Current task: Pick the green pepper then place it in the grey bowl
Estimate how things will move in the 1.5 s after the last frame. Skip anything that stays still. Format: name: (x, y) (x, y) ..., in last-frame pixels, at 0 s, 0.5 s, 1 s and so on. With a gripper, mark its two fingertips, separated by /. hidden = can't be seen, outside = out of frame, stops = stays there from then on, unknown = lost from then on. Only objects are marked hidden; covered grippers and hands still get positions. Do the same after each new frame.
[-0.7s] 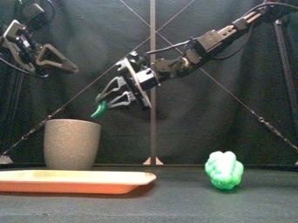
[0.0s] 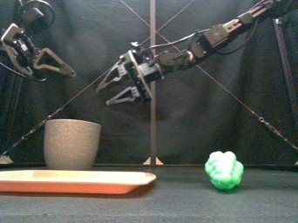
left gripper: (75, 75)/(74, 76) (79, 63)/(78, 65) (79, 60)/(77, 62) (79, 58)/(77, 60)
right gripper: (97, 92)/(107, 103) (156, 59)/(156, 74) (187, 49)/(184, 64) (213, 41)/(207, 56)

